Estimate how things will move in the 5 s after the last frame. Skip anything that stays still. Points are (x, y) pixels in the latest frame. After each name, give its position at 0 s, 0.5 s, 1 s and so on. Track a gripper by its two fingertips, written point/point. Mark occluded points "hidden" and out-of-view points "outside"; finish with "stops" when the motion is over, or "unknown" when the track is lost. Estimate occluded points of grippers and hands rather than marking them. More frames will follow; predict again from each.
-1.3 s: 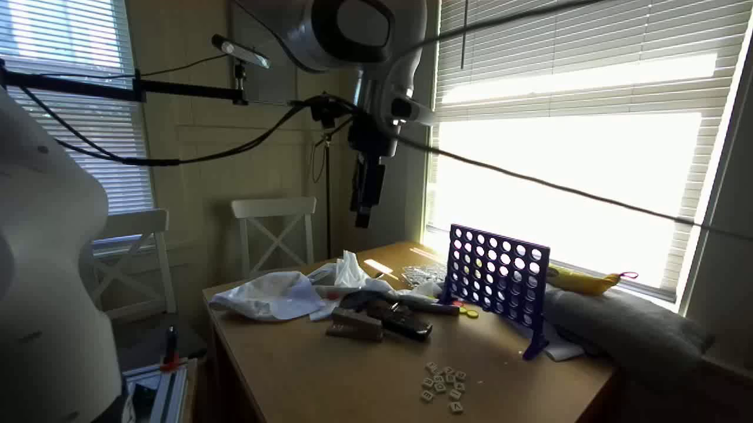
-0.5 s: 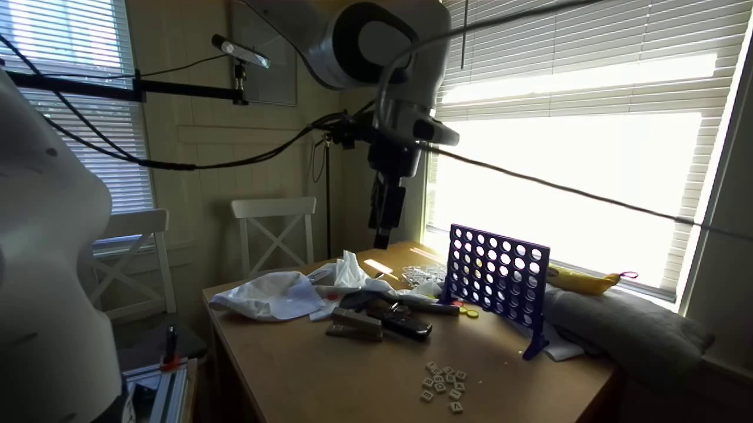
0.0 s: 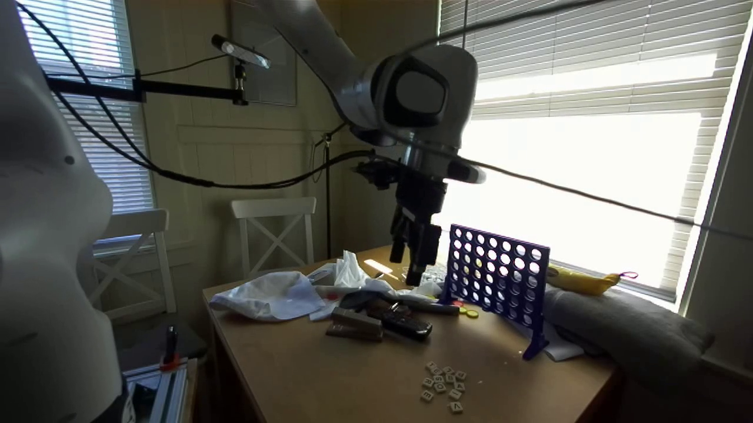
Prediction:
gripper: (413, 286)/(398, 265) (433, 298)/(409, 281) (440, 303)/(415, 286) (463, 313)/(438, 292) (454, 328)/(430, 303) (443, 343)/(431, 331) (431, 351)/(431, 351) (430, 360)/(430, 359) stops

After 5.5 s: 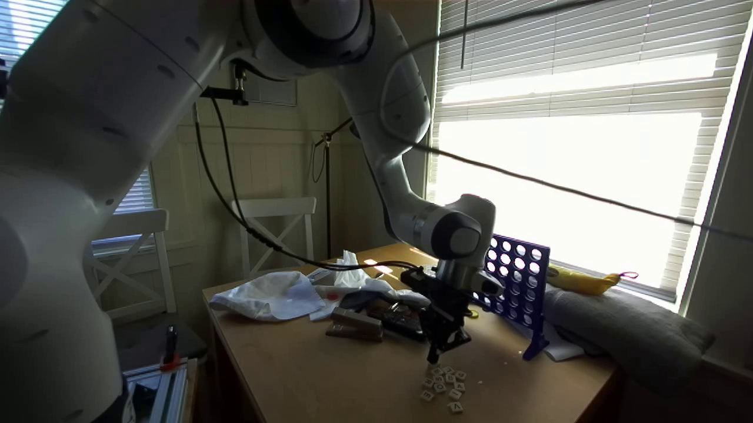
small white letter tile: (433, 367) (437, 363) (442, 360) stops
gripper: (433, 362)/(433, 362) (438, 360)/(437, 360) (442, 358)/(442, 358) (444, 356)/(444, 356) (446, 350)/(446, 350) (433, 357)/(433, 357) (429, 369)/(429, 368) (432, 372)/(432, 372) (431, 370)/(431, 370) (435, 369)/(435, 369) (439, 370)/(439, 369)

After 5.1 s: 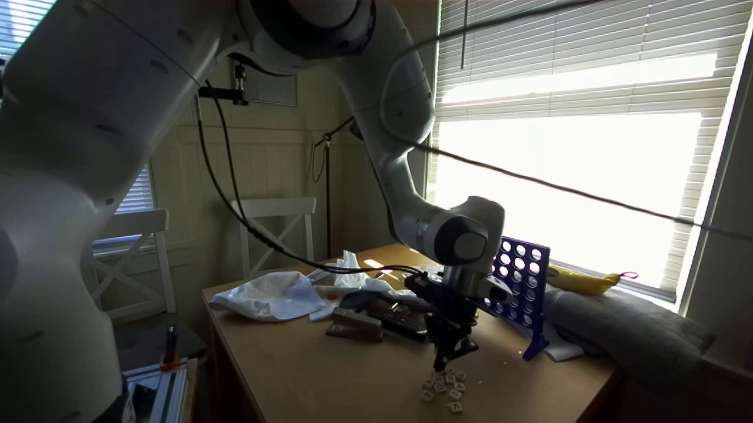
gripper: (440, 370)/(439, 369) (446, 374)/(445, 374) (455, 383)/(455, 382) (454, 376)/(453, 376) (437, 379)/(437, 378) (429, 378)/(429, 378) (428, 378)/(427, 378) (424, 382)/(424, 382) (423, 380)/(422, 380) (423, 376)/(423, 375) (422, 372)/(421, 371)

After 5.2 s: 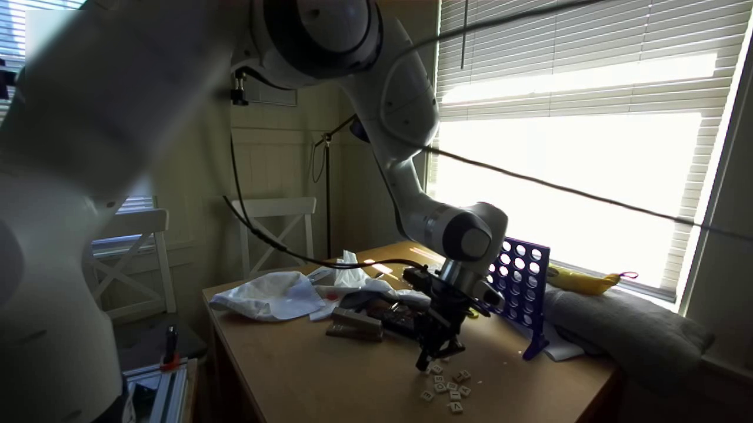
small white letter tile: (431, 370) (433, 367) (440, 370) (448, 373) (458, 378) (462, 377) (463, 374) stops
small white letter tile: (458, 377) (458, 377) (459, 378) (460, 378) (467, 382) (473, 384) stops
small white letter tile: (438, 370) (439, 370) (441, 371) (444, 372) (451, 376) (454, 376) (455, 374) stops
gripper: (421, 370)/(421, 370) (424, 366)/(423, 366) (430, 364)/(430, 364) (437, 368)/(437, 368) (449, 377)/(449, 377) (454, 376)/(454, 376) (454, 372)/(454, 372) stops

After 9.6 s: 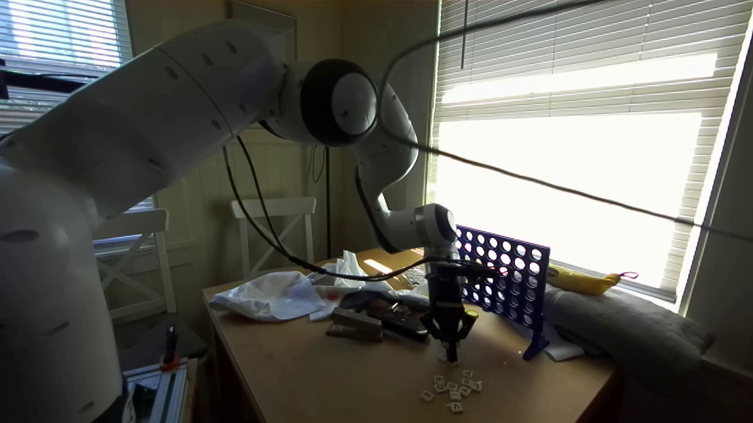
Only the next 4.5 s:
gripper: (454, 361)/(454, 361) (454, 361)/(453, 361) (447, 362)/(447, 362) (447, 357)/(446, 357) (443, 355)/(442, 355) (441, 361)/(440, 361) (434, 366)/(433, 366) (432, 379)/(432, 379) (429, 388)/(429, 388) (429, 394)/(428, 394)

